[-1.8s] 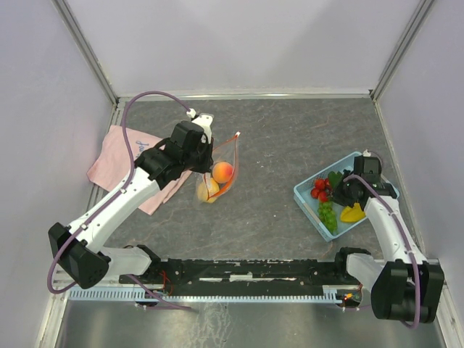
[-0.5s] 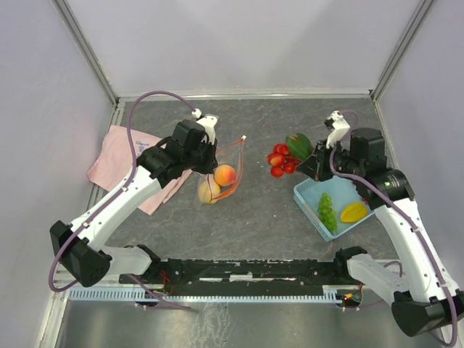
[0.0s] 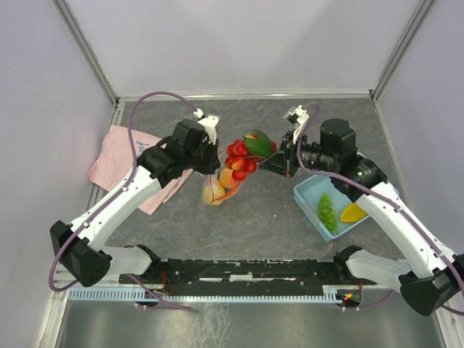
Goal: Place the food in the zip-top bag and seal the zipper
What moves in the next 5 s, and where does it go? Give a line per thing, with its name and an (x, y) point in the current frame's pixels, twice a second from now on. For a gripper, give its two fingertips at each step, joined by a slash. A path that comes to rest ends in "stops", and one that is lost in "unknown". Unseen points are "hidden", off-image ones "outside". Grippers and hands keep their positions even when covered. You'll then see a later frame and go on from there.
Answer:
red fruit cluster with green leaves: (248, 154) (231, 157) (234, 167) (240, 169) (233, 171) (231, 171) (228, 172) (229, 167) (231, 162) (233, 164) (234, 170)
orange peach: (229, 178) (228, 179) (224, 175) (222, 171) (221, 174) (219, 176) (214, 181) (219, 182) (227, 182) stops
round yellow fruit: (214, 193) (215, 194) (212, 192) (210, 190) (207, 190) (204, 189) (204, 197) (212, 198) (222, 197) (222, 195) (217, 193)
robot's right gripper: (260, 164)/(260, 164) (242, 166)/(242, 166) (244, 175)/(244, 175) (254, 178)/(254, 178) (243, 184)/(243, 184) (246, 176)/(246, 176) (232, 179)/(232, 179) (236, 169)/(236, 169) (240, 164)/(240, 164) (231, 185)/(239, 181) (247, 167)/(258, 162)

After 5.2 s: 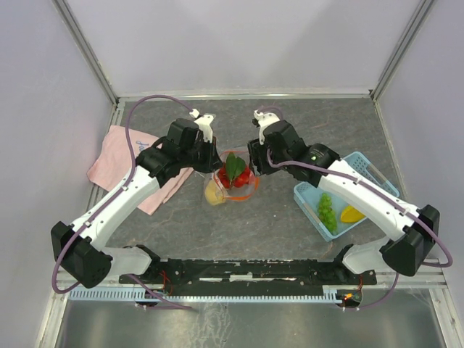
clear zip-top bag with orange zipper: (231, 177) (232, 175) (233, 165) (234, 164) (230, 158) (230, 163) (230, 169) (228, 172) (226, 175) (223, 174) (220, 173)
red fruit cluster with green leaves: (234, 172) (235, 171) (233, 165) (232, 166) (230, 162) (231, 166) (232, 172) (231, 174) (229, 175) (226, 175) (223, 175)
orange peach: (224, 181) (225, 181) (232, 177) (232, 179) (223, 175) (221, 178) (220, 180) (217, 178) (213, 176) (210, 176) (207, 177)
round yellow fruit: (215, 192) (217, 191) (229, 186) (229, 188) (218, 184) (216, 188) (215, 190) (211, 187) (207, 184) (204, 184) (200, 184)
robot's left gripper: (223, 165)/(223, 165) (221, 164)/(221, 164) (213, 154)/(213, 154) (217, 156)/(217, 156) (211, 141)/(211, 141) (218, 152)/(218, 152) (221, 155)/(221, 155) (225, 155)/(225, 155) (226, 157)/(226, 157) (217, 154)/(217, 154) (215, 154)/(215, 154)
robot's right gripper: (250, 166)/(263, 161) (252, 161)/(252, 161) (255, 143)/(255, 143) (253, 146)/(253, 146) (254, 133)/(254, 133) (248, 148)/(256, 145) (247, 149)/(252, 146) (229, 176)/(230, 175) (221, 182)/(223, 181) (240, 168)/(248, 165) (257, 163)/(270, 158)

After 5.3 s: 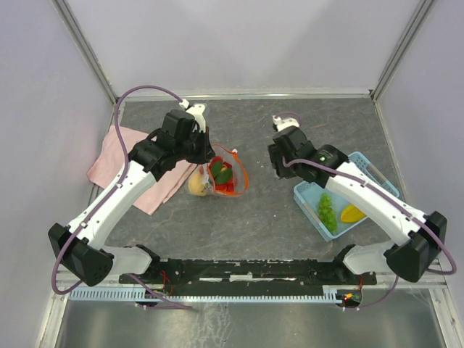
green grape bunch: (327, 213) (327, 213) (327, 213) (327, 215) (325, 214) (321, 198) (298, 169) (259, 155) (234, 160) (229, 164) (229, 170)
robot's left gripper: (215, 155)/(215, 155) (215, 158)/(215, 158) (215, 159)/(215, 159) (216, 160)/(216, 160) (217, 161)/(217, 161) (220, 162)/(220, 162) (223, 159)/(223, 159) (225, 159)/(225, 159) (227, 157)/(227, 157) (226, 155)/(226, 155) (222, 157)/(222, 157)
robot's right gripper: (277, 170)/(292, 166) (312, 193)/(333, 194) (319, 203)/(341, 208) (313, 207)/(332, 212) (319, 202)/(323, 204) (322, 186)/(326, 187) (295, 154)/(298, 154) (254, 141)/(256, 142) (228, 146)/(230, 147) (222, 148)/(223, 148) (221, 153)/(222, 153)

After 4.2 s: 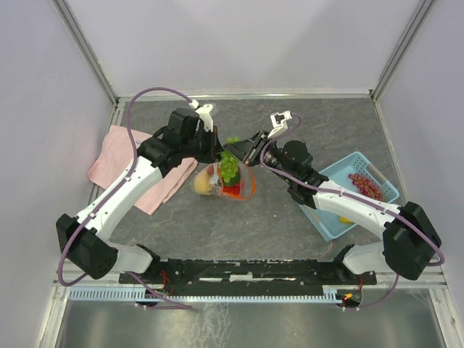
green grape bunch: (229, 162) (229, 167) (228, 173) (227, 180) (224, 181) (221, 182) (220, 184) (220, 186) (221, 186) (221, 186) (227, 184)
round yellow fruit: (204, 183) (203, 182) (202, 181) (201, 180) (201, 180) (201, 180) (202, 176) (204, 173) (204, 173) (204, 173) (214, 182)
robot's left gripper: (227, 156)/(227, 156) (223, 156)/(223, 156) (221, 155)/(221, 155) (223, 156)/(223, 156) (223, 157)/(223, 157) (224, 157)/(224, 157) (224, 158)/(224, 158) (226, 159)/(226, 159) (224, 159)/(224, 159) (224, 159)/(224, 159) (217, 155)/(217, 155)
robot's right gripper: (225, 145)/(227, 145) (221, 153)/(222, 153) (224, 159)/(226, 160) (210, 164)/(217, 164) (217, 173)/(230, 169) (221, 186)/(230, 179) (219, 187)/(221, 185) (217, 171)/(217, 171) (236, 175)/(242, 172) (240, 186)/(245, 184) (247, 151)/(247, 151)

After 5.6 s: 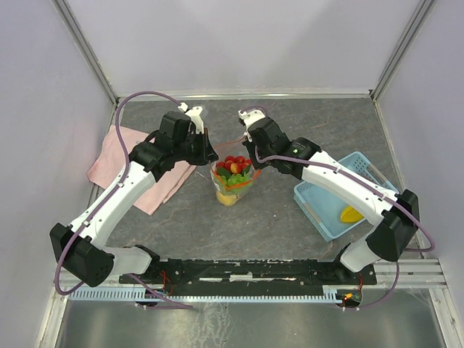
clear zip-top bag with orange zipper: (234, 170) (233, 170) (232, 170) (231, 169) (230, 169) (228, 164) (230, 166) (225, 169) (220, 172) stops
green grape bunch: (236, 182) (233, 183) (231, 183) (232, 183) (234, 182) (231, 178) (232, 180) (226, 183) (220, 185) stops
orange peach: (229, 185) (233, 184) (234, 183) (231, 184) (224, 186) (218, 179) (221, 180) (214, 178) (207, 177) stops
round yellow fruit: (228, 194) (233, 193) (235, 192) (230, 194) (220, 197) (213, 188) (217, 188) (208, 185) (198, 182) stops
robot's left gripper: (217, 157)/(217, 157) (210, 158)/(218, 158) (200, 180)/(210, 178) (211, 181)/(216, 180) (215, 162)/(215, 162) (216, 163)/(216, 163) (213, 157)/(213, 157) (213, 154)/(213, 154) (212, 159)/(212, 159) stops
robot's right gripper: (254, 157)/(254, 157) (249, 153)/(249, 153) (246, 151)/(246, 151) (246, 154)/(246, 154) (253, 153)/(253, 153) (260, 155)/(260, 155) (261, 157)/(261, 157) (258, 161)/(269, 156) (306, 173)/(326, 172) (334, 195)/(358, 202) (335, 205)/(356, 216)

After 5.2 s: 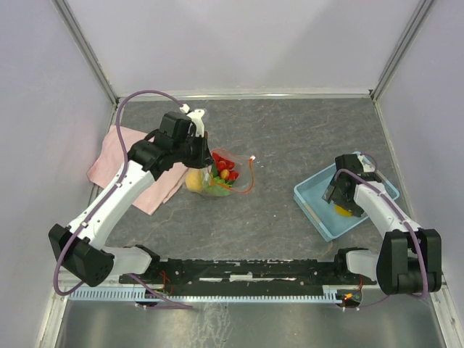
yellow star fruit: (346, 207) (339, 195) (339, 192) (332, 187) (330, 189) (331, 189) (333, 186) (307, 181) (269, 182) (242, 183) (242, 174)
robot's right gripper: (331, 203)/(351, 213) (327, 196)/(348, 205) (328, 187)/(351, 195) (321, 191)/(341, 198) (320, 185)/(340, 193) (322, 187)/(336, 194) (325, 181)/(339, 188) (296, 175)/(310, 177) (256, 185)/(268, 182) (232, 188)/(243, 184) (233, 174)/(246, 171)

